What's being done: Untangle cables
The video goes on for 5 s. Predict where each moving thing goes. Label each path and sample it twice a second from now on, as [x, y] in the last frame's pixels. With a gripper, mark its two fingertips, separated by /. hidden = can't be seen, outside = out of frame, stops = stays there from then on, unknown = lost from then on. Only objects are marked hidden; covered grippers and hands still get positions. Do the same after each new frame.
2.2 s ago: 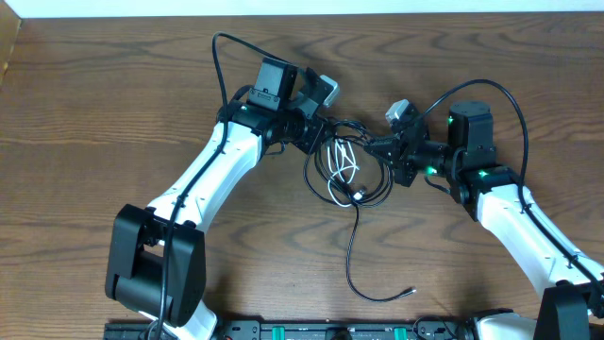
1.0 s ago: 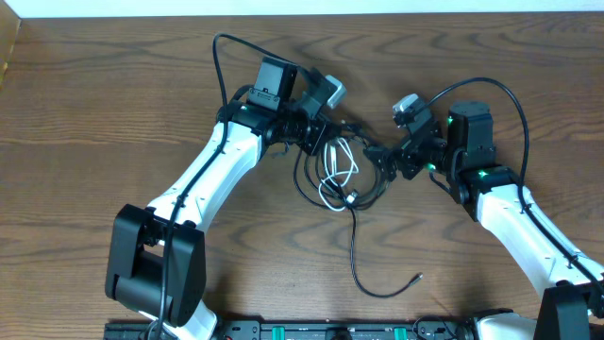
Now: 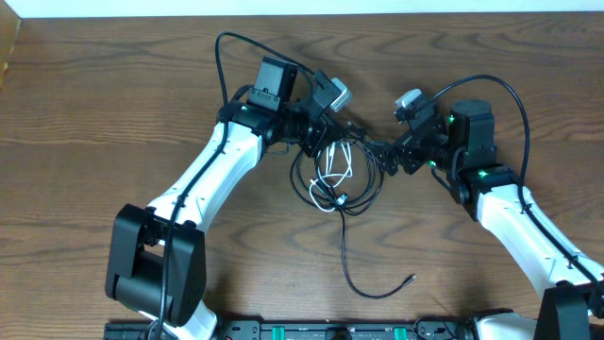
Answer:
black cable: [343, 193] [346, 193] [356, 186] [362, 182] [362, 182] [362, 181] [361, 177] [357, 177] [348, 185] [339, 193] [340, 194]
white cable: [331, 176] [334, 177] [344, 170] [349, 163] [348, 163] [347, 162] [350, 155] [350, 154] [345, 163] [340, 172] [340, 174]
robot's left gripper: [346, 132]/[347, 133] [353, 139]/[354, 140] [364, 147]/[365, 148] [361, 145]/[362, 146] [328, 129]/[331, 132] [324, 129]/[328, 132] [324, 129]/[328, 132] [324, 129]/[328, 132] [326, 123]/[330, 126] [330, 108]/[334, 110] [322, 110]/[355, 126]
robot's right gripper: [369, 143]/[402, 115] [369, 142]/[402, 114] [369, 139]/[403, 110] [371, 136]/[406, 110] [365, 133]/[395, 124] [356, 143]/[378, 136] [361, 143]/[388, 135] [375, 140]/[378, 139] [361, 129]/[361, 129] [352, 142]/[352, 142] [350, 143]/[350, 143]

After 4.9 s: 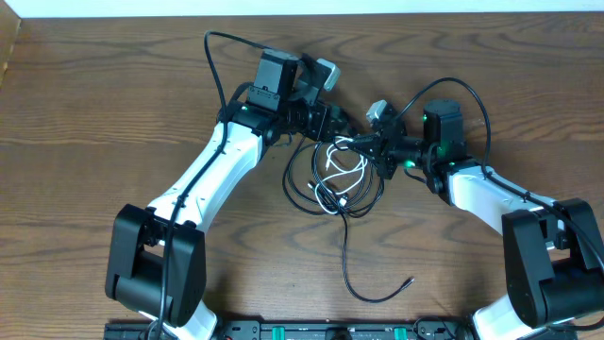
black cable: [340, 194] [340, 194] [335, 197] [335, 197] [336, 197] [337, 196] [339, 205] [344, 210] [355, 204] [360, 196] [360, 195]
white cable: [340, 174] [340, 175] [334, 179] [334, 179] [335, 178] [336, 176] [338, 186] [341, 192] [347, 187] [351, 180] [352, 178]
robot's left gripper: [324, 106]/[352, 121] [327, 123]/[345, 131] [327, 127]/[337, 131] [322, 130]/[333, 134] [323, 132]/[331, 135] [324, 133]/[330, 135] [325, 132]/[329, 133] [318, 125]/[339, 133] stops
robot's right gripper: [350, 143]/[350, 143] [347, 142]/[347, 142] [340, 147]/[340, 146] [340, 146]/[340, 145] [339, 143]/[340, 142] [338, 142]/[339, 141] [339, 150]/[339, 149] [351, 171]/[352, 169] [350, 175]/[378, 149] [347, 165]/[375, 139] [358, 144]/[394, 127]

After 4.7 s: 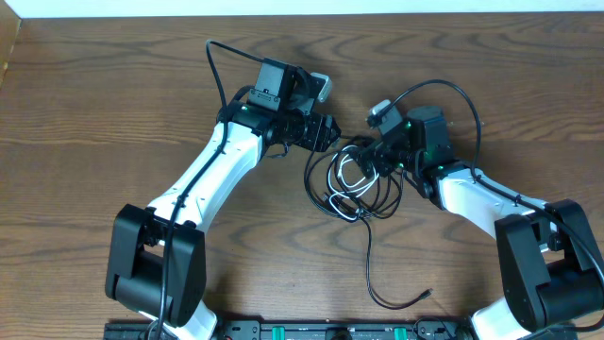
black cable: [360, 196] [360, 195] [357, 197] [346, 195] [349, 180] [355, 176] [358, 177] [357, 182] [356, 186] [355, 190] [349, 190]
white cable: [352, 180] [353, 177] [346, 181] [344, 177] [352, 161] [354, 157] [355, 157] [354, 159] [353, 161] [354, 165] [349, 167]
robot's left gripper: [317, 125]/[340, 133] [318, 124]/[340, 133] [318, 124]/[340, 133] [318, 124]/[340, 133] [319, 121]/[341, 130] [319, 121]/[341, 130] [332, 124]/[335, 125] [332, 124]/[333, 124] [331, 123]/[332, 124] [338, 140]/[339, 141] [344, 133]/[345, 134]
robot's right gripper: [350, 149]/[383, 127] [359, 145]/[394, 130] [354, 156]/[381, 143] [361, 150]/[361, 150] [364, 123]/[365, 123] [361, 125]/[361, 125] [358, 123]/[358, 122] [350, 135]/[363, 111] [350, 137]/[377, 97] [366, 114]/[405, 88] [367, 127]/[402, 104]

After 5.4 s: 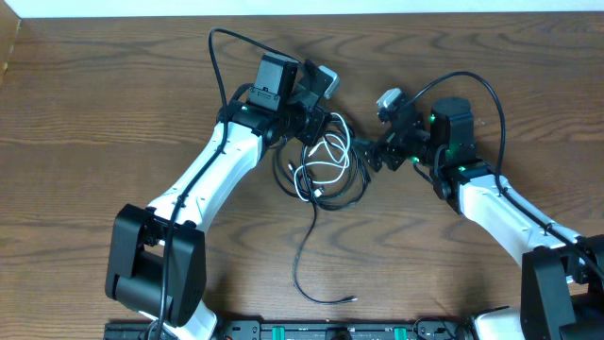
black cable: [320, 189] [325, 191] [333, 195] [342, 196] [345, 190] [348, 189] [346, 191] [346, 192] stops
white cable: [325, 159] [331, 162] [340, 166] [349, 169] [353, 167] [356, 171] [353, 174] [351, 176] [353, 177] [352, 179] [349, 181]
robot's left gripper: [329, 116]/[330, 117] [333, 114]/[335, 115] [341, 129]/[342, 130] [352, 125]/[353, 126] [363, 130]/[364, 131] [361, 131]/[362, 132] [348, 124]/[356, 133] [341, 118]/[364, 143] [357, 140]/[367, 155] [358, 136]/[367, 149] [361, 140]/[363, 142]
robot's right gripper: [351, 142]/[378, 114] [355, 142]/[385, 115] [367, 123]/[404, 99] [368, 143]/[398, 115] [366, 146]/[384, 120] [371, 136]/[372, 136] [369, 138]/[370, 138] stops

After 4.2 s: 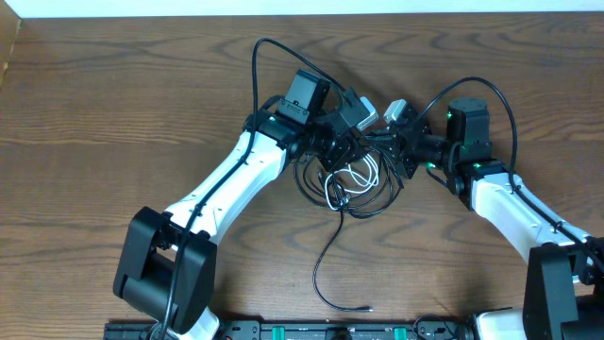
black cable: [346, 195] [346, 195] [346, 196] [346, 197] [343, 200] [343, 203] [352, 207] [349, 202] stops
white cable: [353, 178] [351, 180] [349, 182] [346, 184] [342, 185] [341, 187] [351, 189] [344, 181] [344, 178] [347, 176] [349, 176]
robot's left gripper: [357, 140]/[366, 154] [359, 136]/[366, 147] [361, 140]/[362, 141] [361, 140]/[362, 142] [352, 140]/[353, 141] [354, 144]/[355, 145] [370, 154]/[371, 155] [367, 140]/[368, 141] [361, 129]/[362, 130] [368, 138]/[368, 139] [373, 142]/[374, 143]
robot's right gripper: [371, 139]/[371, 138] [369, 141]/[369, 141] [369, 141]/[369, 141] [359, 156]/[377, 128] [362, 149]/[388, 119] [374, 132]/[409, 110] [385, 137]/[416, 111] [383, 157]/[403, 123] [380, 165]/[394, 129] [385, 152]/[408, 121] [396, 134]/[428, 108]

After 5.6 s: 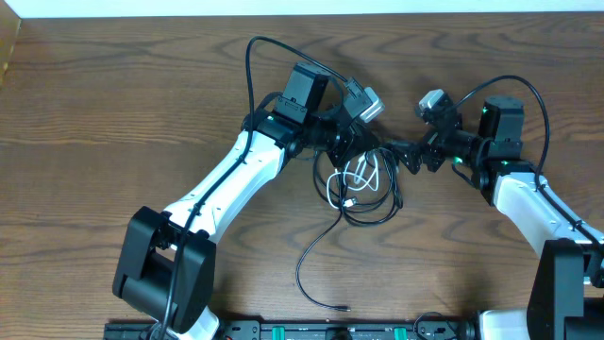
black cable: [354, 202] [351, 208] [353, 209] [361, 208] [361, 208] [361, 208] [361, 208] [361, 208] [350, 212] [347, 207] [346, 181]
white cable: [354, 177] [353, 181] [357, 182] [361, 183] [361, 183] [361, 183] [361, 183] [361, 183] [350, 188] [347, 184] [342, 160]
robot's left gripper: [378, 142]/[379, 143] [367, 126]/[368, 127] [365, 130]/[366, 131] [364, 132]/[365, 133] [353, 128]/[373, 147] [353, 128]/[376, 151] [358, 132]/[380, 156] stops
robot's right gripper: [387, 144]/[414, 115] [384, 151]/[405, 122] [390, 146]/[417, 122] [412, 160]/[447, 152] [403, 177]/[436, 165] [402, 168]/[436, 158] [414, 179]/[446, 174] [409, 170]/[440, 165] [383, 179]/[409, 168] [389, 170]/[389, 170] [387, 129]/[387, 129]

